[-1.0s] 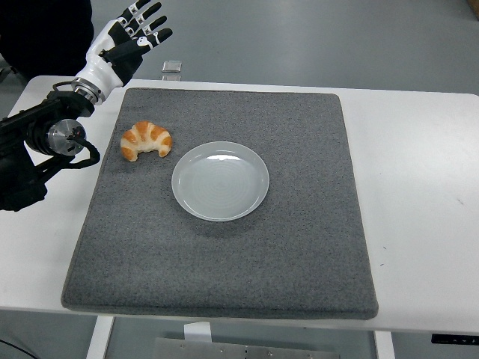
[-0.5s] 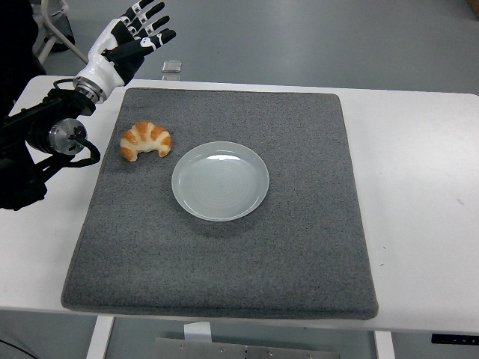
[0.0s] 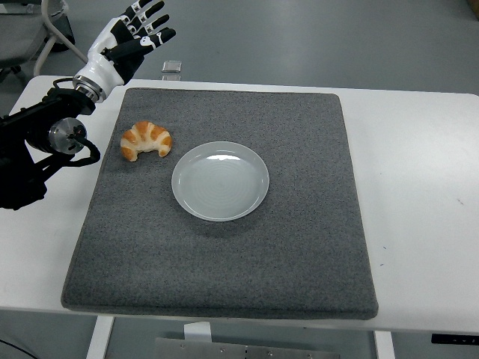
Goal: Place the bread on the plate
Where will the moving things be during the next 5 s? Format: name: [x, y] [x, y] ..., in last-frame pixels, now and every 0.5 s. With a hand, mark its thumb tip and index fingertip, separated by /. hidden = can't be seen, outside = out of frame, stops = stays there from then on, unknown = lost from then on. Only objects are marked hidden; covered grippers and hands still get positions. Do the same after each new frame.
croissant bread: [146, 140] [146, 140] [146, 140] [146, 140] [146, 140] [146, 140] [146, 140] [146, 138] [147, 134] [147, 112] [94, 70]
black and white robot hand: [175, 32]/[153, 0] [167, 25]/[144, 0] [139, 0]/[113, 0] [147, 28]/[135, 0] [122, 104]/[135, 49] [133, 137]/[144, 83] [151, 149]/[158, 98] [155, 151]/[162, 108] [159, 143]/[165, 120] [160, 119]/[167, 96] [109, 78]/[113, 53]

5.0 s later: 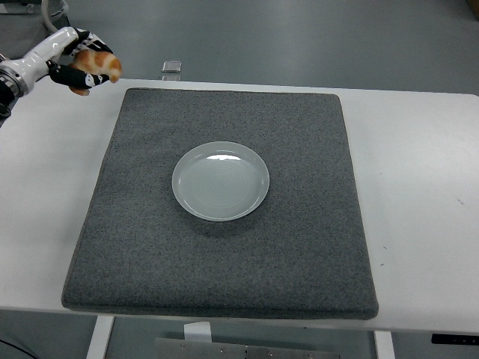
croissant bread: [94, 70] hidden [268, 12] [266, 74] [242, 151] [223, 168] [214, 169] [214, 168] [214, 168] [218, 168] [219, 168]
black and white robot hand: [109, 78]/[113, 53] outside [281, 28]/[299, 0] [277, 90]/[298, 64] [252, 167]/[270, 143] [233, 182]/[249, 160] [222, 183]/[238, 161] [223, 181]/[237, 159] [223, 182]/[240, 155] [230, 169]/[248, 129] [231, 100]/[239, 48]

